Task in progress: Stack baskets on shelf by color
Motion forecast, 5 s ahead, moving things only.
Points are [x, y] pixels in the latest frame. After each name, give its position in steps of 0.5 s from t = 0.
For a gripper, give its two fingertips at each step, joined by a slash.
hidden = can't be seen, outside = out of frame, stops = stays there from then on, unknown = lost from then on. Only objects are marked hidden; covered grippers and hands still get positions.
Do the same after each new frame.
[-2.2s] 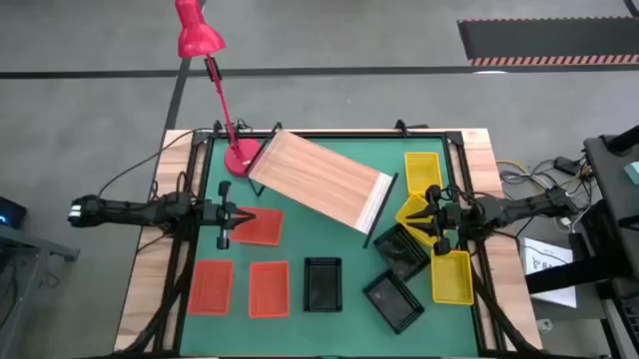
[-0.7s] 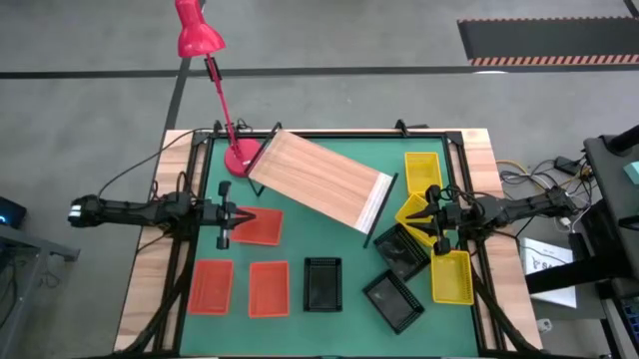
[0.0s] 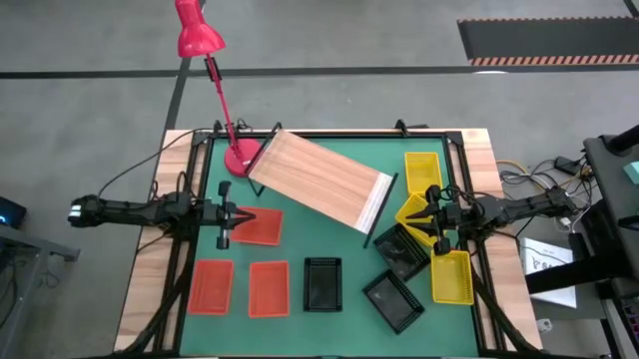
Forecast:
robot's left gripper: [257, 218]/[257, 219] [257, 218]/[257, 219] [255, 217]/[255, 217] [243, 207]/[243, 207] [241, 202]/[241, 202] [223, 189]/[223, 189] [205, 183]/[205, 183] [187, 179]/[187, 179] stops
robot's right gripper: [404, 226]/[403, 222] [404, 226]/[403, 222] [404, 226]/[403, 222] [405, 221]/[404, 217] [409, 215]/[408, 212] [407, 215]/[406, 211] [396, 228]/[395, 223] [404, 247]/[404, 243] [429, 284]/[429, 281] [452, 314]/[451, 301] [455, 314]/[455, 303]

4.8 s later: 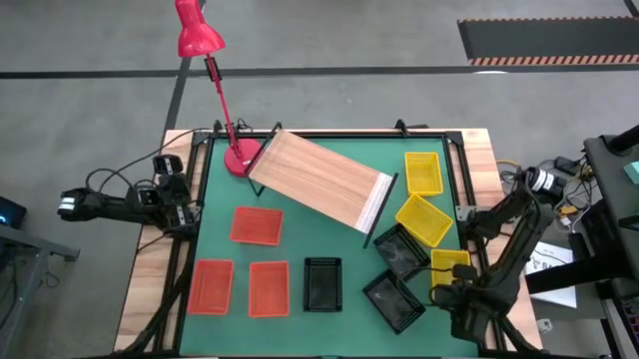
yellow plastic basket: [451, 277] [451, 277] [452, 278] [452, 282] [459, 278] [423, 256] [398, 203] [370, 184] [341, 175] [329, 179] [327, 179]
robot's right gripper: [456, 315]/[456, 303] [454, 311]/[454, 305] [454, 309]/[454, 308] [459, 313]/[459, 313] [469, 306]/[469, 306] [433, 282]/[433, 282] [399, 233]/[399, 233] [366, 202]/[366, 202] [345, 197]/[345, 197] [336, 202]/[336, 202] [334, 202]/[334, 200]

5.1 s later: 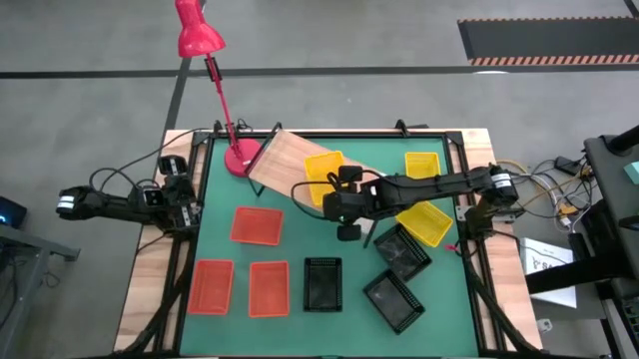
yellow plastic basket: [327, 178] [328, 178] [329, 178] [329, 178] [329, 178] [329, 178] [309, 178] [301, 177] [295, 172] [292, 168] [290, 165]
robot's right gripper: [334, 202]/[334, 199] [336, 199]/[336, 193] [346, 186]/[346, 183] [359, 175]/[359, 175] [362, 172]/[362, 172] [351, 178]/[351, 178] [330, 185]/[330, 185] [317, 199]/[317, 199] [310, 186]/[310, 186] [305, 179]/[305, 179] [309, 178]/[309, 178]

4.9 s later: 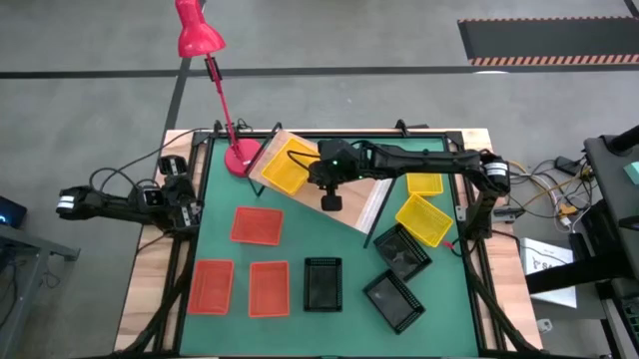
yellow plastic basket: [291, 166] [288, 164] [285, 163] [285, 163] [285, 163] [282, 161] stops
robot's left gripper: [194, 181]/[194, 181] [194, 181]/[194, 181] [194, 181]/[194, 181] [194, 181]/[194, 181] [194, 181]/[194, 181] [194, 181]/[194, 181] [194, 181]/[194, 181] [194, 181]/[194, 181] [194, 181]/[194, 181] [195, 182]/[195, 182] [219, 195]/[219, 195]
robot's right gripper: [309, 180]/[309, 180] [308, 173]/[308, 173] [304, 168]/[304, 168] [307, 171]/[307, 171] [305, 172]/[305, 172] [302, 167]/[302, 167] [300, 169]/[300, 169] [298, 168]/[298, 168] [314, 176]/[314, 176] [337, 214]/[337, 214] [362, 228]/[362, 228]

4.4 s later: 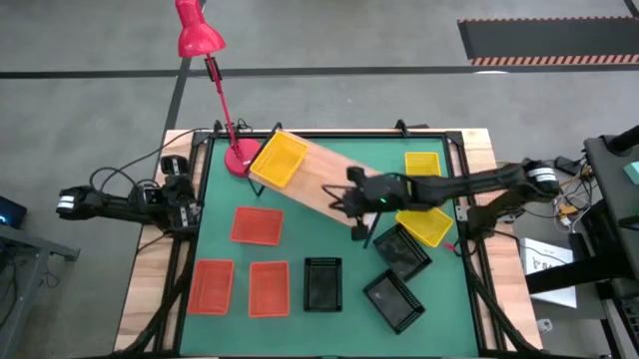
robot's left gripper: [194, 181]/[194, 181] [211, 194]/[211, 194] [254, 201]/[254, 202] [294, 228]/[294, 228] [306, 255]/[306, 255] [275, 244]/[275, 244] [283, 244]/[283, 244] [277, 250]/[277, 250] [252, 236]/[252, 243] stops
robot's right gripper: [330, 206]/[330, 206] [357, 228]/[357, 228] [372, 224]/[372, 224] [376, 223]/[376, 223] [380, 222]/[380, 222] stops

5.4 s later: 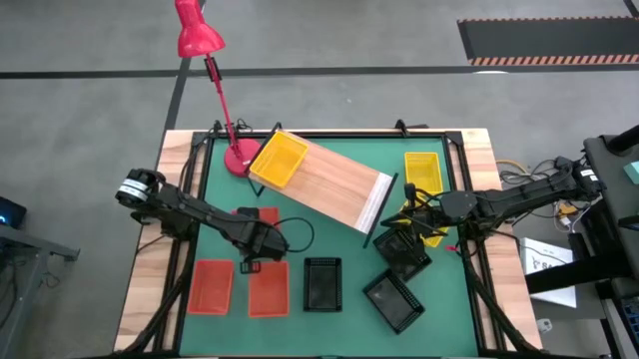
red plastic basket: [256, 225] [263, 232] [297, 245] [322, 217] [330, 190] [328, 183] [325, 180] [326, 184] [327, 188] stops
robot's left gripper: [253, 243]/[253, 244] [262, 246]/[262, 246] [286, 259]/[286, 260] [325, 235]/[325, 236] [332, 199]/[332, 199] [329, 192]/[329, 192] [328, 189]/[328, 189] [326, 188]/[328, 190] [328, 186]/[332, 190] [338, 208]/[339, 215] [337, 229]/[336, 236]
robot's right gripper: [381, 223]/[381, 223] [381, 223]/[381, 223] [381, 223]/[381, 223] [382, 224]/[382, 224] [394, 220]/[394, 220] [394, 220]/[394, 220] [394, 220]/[394, 220] [394, 220]/[394, 220] [394, 220]/[394, 220] [390, 220]/[390, 220] [373, 224]/[373, 224]

